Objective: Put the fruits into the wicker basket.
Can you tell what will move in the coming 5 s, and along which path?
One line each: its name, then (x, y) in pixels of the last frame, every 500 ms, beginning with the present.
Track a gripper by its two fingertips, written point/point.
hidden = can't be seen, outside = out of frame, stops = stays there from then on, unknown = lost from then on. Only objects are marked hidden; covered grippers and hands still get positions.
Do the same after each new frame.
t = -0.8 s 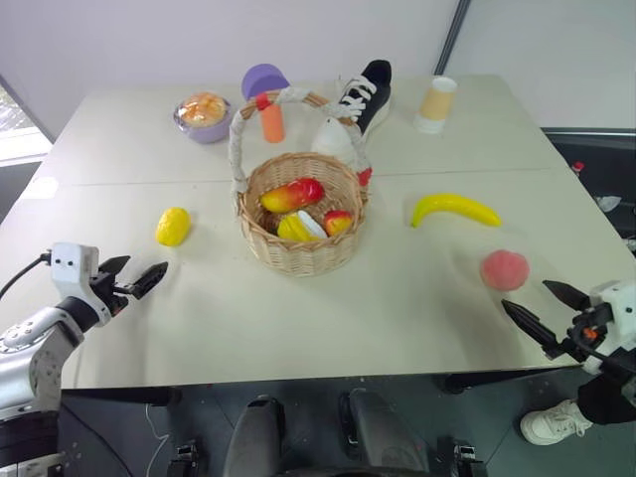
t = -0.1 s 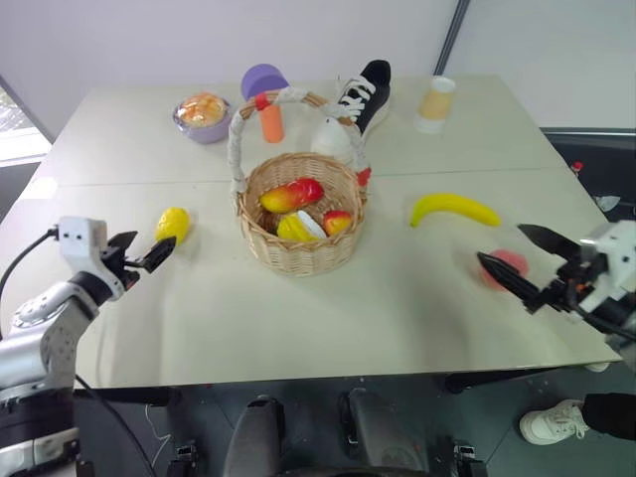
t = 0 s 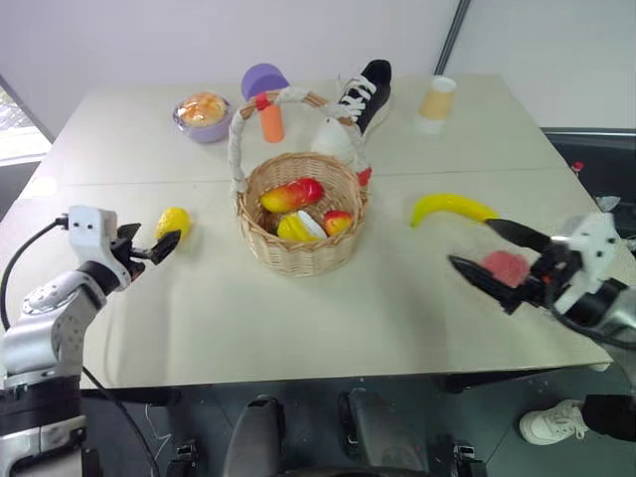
yellow lemon: (173, 227) (173, 227) (180, 205) (245, 189) (306, 200) (313, 203) (313, 203) (313, 203) (319, 202) (323, 201) (316, 201)
yellow banana: (455, 207) (455, 207) (455, 207) (455, 207) (455, 207) (455, 207) (446, 193) (339, 187) (284, 194) (294, 209) (285, 210)
left gripper: (141, 224)/(181, 231) (162, 214)/(199, 221) (171, 199)/(204, 211) (238, 185)/(264, 204) (296, 182)/(320, 220) (309, 206)/(333, 250) (289, 206)/(314, 245) (240, 207)/(267, 240) (233, 208)/(261, 244) (310, 224)/(331, 273) (369, 245)/(383, 299)
right gripper: (447, 256)/(485, 221) (330, 274)/(352, 219) (330, 270)/(351, 215) (344, 263)/(365, 211) (417, 229)/(447, 190) (446, 216)/(467, 190) (456, 203)/(468, 182) (350, 194)/(365, 179) (304, 200)/(322, 170) (389, 239)/(415, 194) (478, 266)/(515, 245)

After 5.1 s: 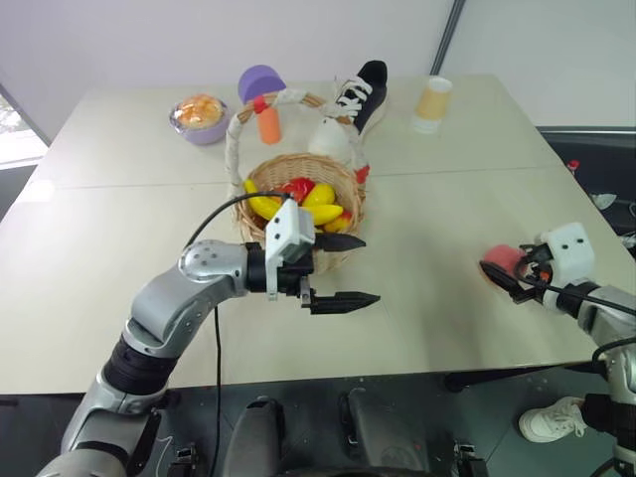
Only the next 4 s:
yellow lemon: (316, 201) (316, 201) (316, 201) (316, 201) (316, 201) (355, 191) hidden hidden hidden
yellow banana: (285, 210) (285, 210) (285, 210) (285, 210) (285, 210) (322, 190) (496, 170) (503, 176) (503, 176)
pink peach: (504, 265) (488, 255) (304, 180) (297, 207) (295, 213) (320, 188) (496, 159) (508, 188) (508, 188)
wicker basket: (301, 201) (301, 201) (301, 201) (301, 201) (301, 201) (335, 180) (510, 162) (519, 169) (519, 169)
red and yellow mango: (287, 195) (287, 195) (287, 195) (287, 195) (287, 195) (321, 179) (505, 165) (510, 170) (510, 170)
yellow starfruit with white patch: (301, 230) (301, 230) (301, 230) (301, 230) (301, 230) (314, 209) (478, 180) (485, 184) (485, 184)
small red and yellow apple: (338, 223) (338, 223) (338, 223) (338, 223) (338, 223) (358, 210) hidden hidden hidden
left gripper: (367, 244)/(381, 297) (325, 231)/(343, 278) (237, 213)/(263, 248) (246, 212)/(275, 246) (259, 206)/(287, 241) (265, 206)/(292, 241) (282, 203)/(306, 236) (258, 203)/(284, 231) (194, 240)/(227, 254)
right gripper: (479, 261)/(518, 245) (464, 260)/(502, 241) (283, 194)/(320, 167) (349, 222)/(381, 189) (334, 183)/(364, 165) (382, 163)/(393, 159) (544, 186)/(559, 167) (570, 187)/(606, 185) (393, 231)/(417, 208)

